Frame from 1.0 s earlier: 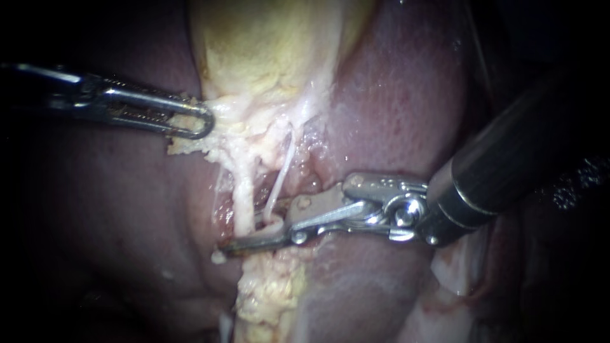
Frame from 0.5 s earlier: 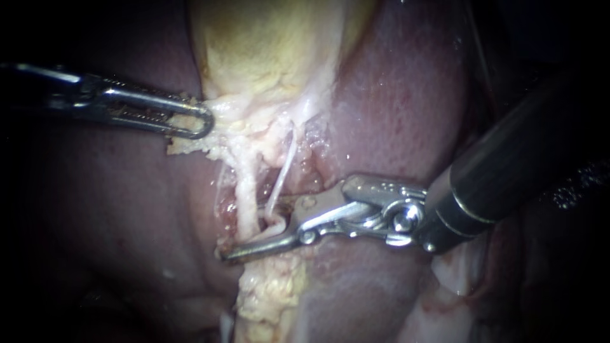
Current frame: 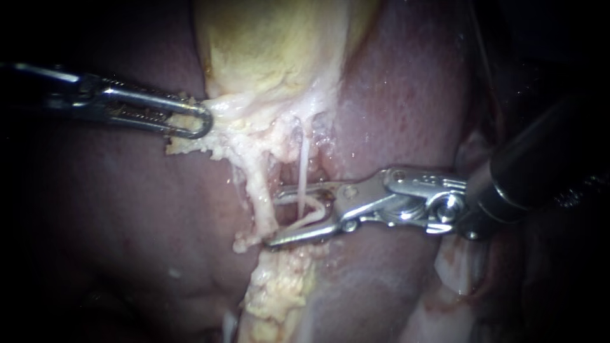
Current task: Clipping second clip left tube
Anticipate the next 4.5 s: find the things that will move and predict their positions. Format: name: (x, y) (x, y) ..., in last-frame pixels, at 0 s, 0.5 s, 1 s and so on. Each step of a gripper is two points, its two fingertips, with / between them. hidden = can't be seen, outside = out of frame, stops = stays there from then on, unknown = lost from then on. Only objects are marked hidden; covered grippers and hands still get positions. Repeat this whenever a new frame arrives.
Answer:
white polymer clip: (297, 214) (341, 199) (344, 211) (318, 212) (297, 219) (268, 223) (257, 236) (260, 257) (256, 260) (254, 261)
white polymer clip: (260, 237) (262, 236) (262, 236) (261, 236) (260, 237) (250, 236) (249, 247) (255, 266) (257, 273) (257, 274)
thick whitish tube (cystic duct): (260, 199) (258, 198) (257, 198) (257, 198) (256, 198) (248, 198) (246, 202) (250, 211) stops
right gripper: (274, 194)/(265, 243) (312, 176)/(311, 232) (310, 187)/(316, 248) (285, 189)/(289, 245) (266, 198)/(269, 253) (244, 202)/(239, 255) (233, 217)/(228, 268) (228, 240)/(233, 289) (221, 253)/(224, 278) (219, 259)/(222, 272)

